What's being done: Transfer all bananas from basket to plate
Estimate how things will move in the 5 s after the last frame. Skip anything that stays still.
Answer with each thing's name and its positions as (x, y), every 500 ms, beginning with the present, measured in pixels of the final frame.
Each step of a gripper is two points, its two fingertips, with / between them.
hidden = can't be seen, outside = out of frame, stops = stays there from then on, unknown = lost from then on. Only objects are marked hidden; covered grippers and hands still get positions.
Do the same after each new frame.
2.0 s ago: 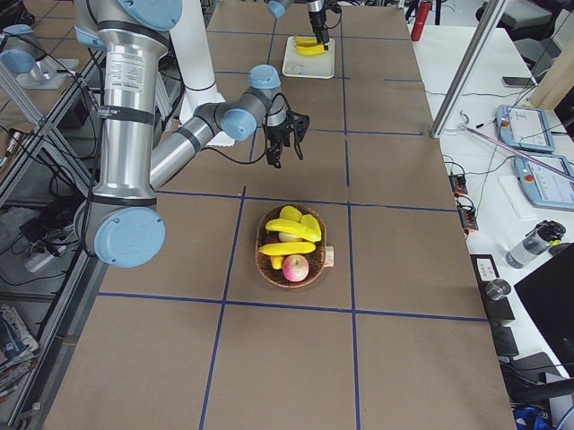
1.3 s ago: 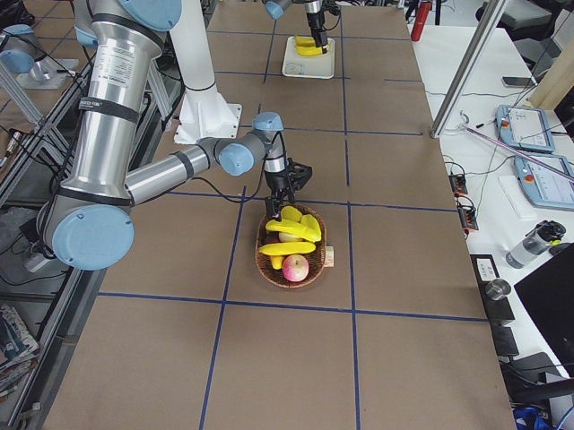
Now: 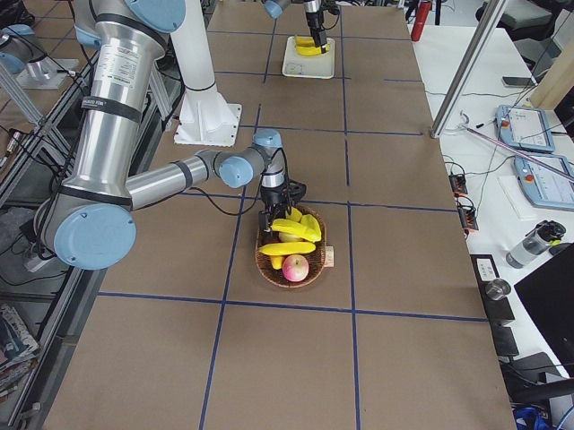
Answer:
yellow banana: (296, 228) (302, 219) (307, 209) (317, 176) (323, 129) (312, 110) (300, 91) (290, 75) (287, 71) stops
robot's left gripper: (317, 47)/(323, 53) (317, 47)/(323, 53) (317, 47)/(323, 52) (316, 48)/(322, 53) (314, 56)/(318, 60) (310, 60)/(314, 59) (299, 66)/(303, 63) (295, 68)/(299, 65) (294, 70)/(298, 66) (294, 71)/(297, 69) (294, 72)/(296, 70)
robot's right gripper: (282, 220)/(270, 235) (280, 225)/(273, 232) (284, 213)/(278, 220) (305, 180)/(301, 188) (306, 116)/(304, 124) (286, 88)/(285, 97) (279, 81)/(279, 89) (277, 75)/(277, 84) (277, 70)/(277, 79) (276, 70)/(277, 79) (277, 65)/(277, 78)

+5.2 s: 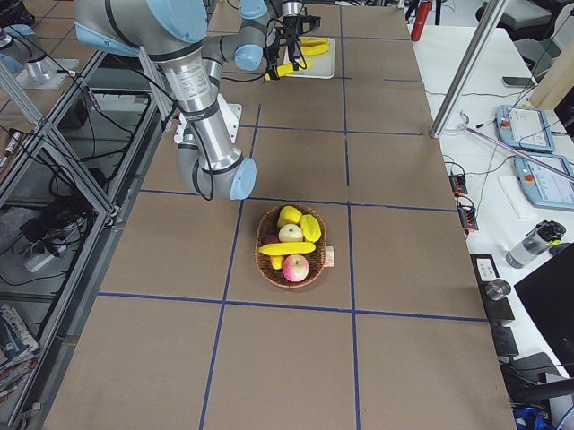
yellow banana: (286, 70) (299, 71) (306, 66) (309, 59) stops
robot's left gripper: (295, 72)/(296, 71) (305, 73)/(308, 73) (313, 65)/(315, 68) (314, 54)/(316, 58) (315, 52)/(317, 56) (314, 50)/(316, 55) (315, 44)/(320, 55) (315, 44)/(320, 54) (315, 49)/(321, 59) (313, 53)/(319, 62) (313, 53)/(319, 63)
robot's right gripper: (277, 60)/(277, 78) (275, 55)/(275, 76) (277, 71)/(276, 91) (281, 94)/(280, 112) (281, 95)/(280, 113) (281, 95)/(280, 113) (284, 98)/(282, 117) (284, 120)/(283, 137) (286, 147)/(287, 165) (292, 194)/(295, 218) (282, 225)/(283, 251)

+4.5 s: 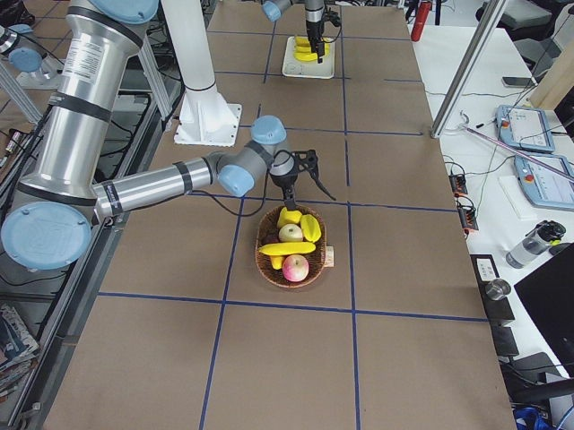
yellow banana: (287, 248) (287, 248) (287, 247) (288, 245) (290, 243) (295, 235) (315, 205) (336, 175) (337, 146) (333, 125) (324, 109)
robot's left gripper: (313, 53)/(319, 62) (313, 53)/(319, 63) (313, 53)/(319, 63) (313, 54)/(319, 63) (313, 54)/(319, 63) (313, 53)/(319, 63) (313, 53)/(319, 63) (314, 54)/(319, 63) (315, 58)/(322, 63) (319, 64)/(327, 63) (320, 71)/(328, 67)
robot's right gripper: (292, 195)/(295, 219) (282, 226)/(283, 252) (277, 238)/(277, 264) (273, 236)/(274, 261) (274, 244)/(274, 258) (278, 237)/(278, 248) (292, 226)/(292, 237) (321, 176)/(323, 186) (324, 132)/(324, 142) (308, 103)/(308, 112) (295, 90)/(295, 99)

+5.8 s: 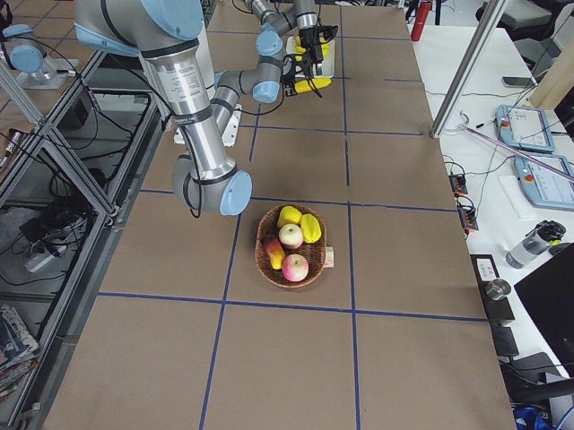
yellow banana: (310, 84) (310, 84) (309, 84) (309, 85) (310, 85) (312, 75) (313, 66) stops
robot's left gripper: (309, 82)/(317, 78) (308, 85)/(315, 82) (310, 88)/(314, 87) (311, 88)/(314, 87) (314, 88)/(317, 87) (316, 80)/(318, 82) (313, 65)/(314, 68) (311, 62)/(312, 66) (314, 57)/(317, 63) (320, 37)/(323, 47) (324, 12)/(324, 21)
robot's right gripper: (295, 84)/(296, 93) (294, 84)/(295, 93) (293, 84)/(294, 92) (292, 77)/(293, 94) (290, 74)/(291, 95) (291, 81)/(291, 101) (292, 85)/(292, 105) (295, 88)/(295, 108) (297, 92)/(297, 112) (307, 117)/(310, 136) (325, 168)/(332, 189)

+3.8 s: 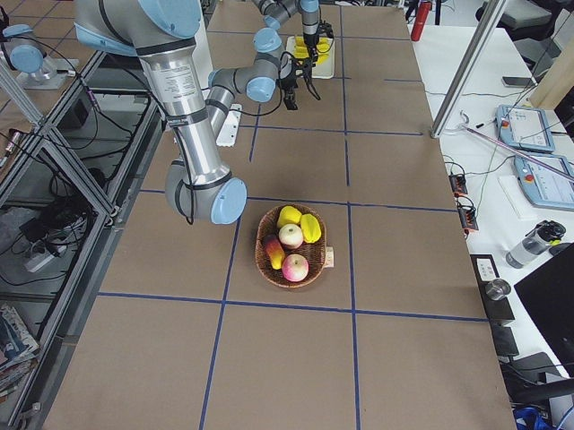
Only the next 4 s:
robot's left gripper: (312, 61)/(314, 65) (317, 46)/(321, 56) (323, 21)/(325, 31) outside/(322, 7) outside stops
robot's right gripper: (296, 90)/(296, 110) (302, 102)/(303, 122) (317, 148)/(323, 168) (332, 200)/(343, 225) (330, 239)/(341, 268) (322, 262)/(330, 293) (318, 281)/(322, 314) (320, 272)/(322, 305) (316, 270)/(318, 304)

